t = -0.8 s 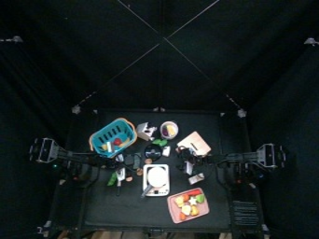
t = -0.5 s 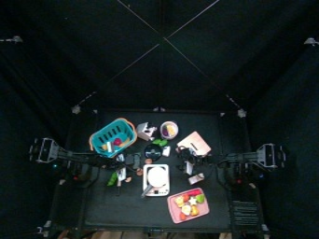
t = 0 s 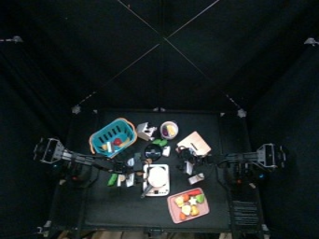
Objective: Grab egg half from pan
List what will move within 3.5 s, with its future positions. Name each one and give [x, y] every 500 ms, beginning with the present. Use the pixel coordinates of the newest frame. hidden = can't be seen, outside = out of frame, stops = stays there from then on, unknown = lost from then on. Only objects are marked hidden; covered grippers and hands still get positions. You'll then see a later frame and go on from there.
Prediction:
robot's left gripper: [144, 178] [152, 180] [153, 182] stops

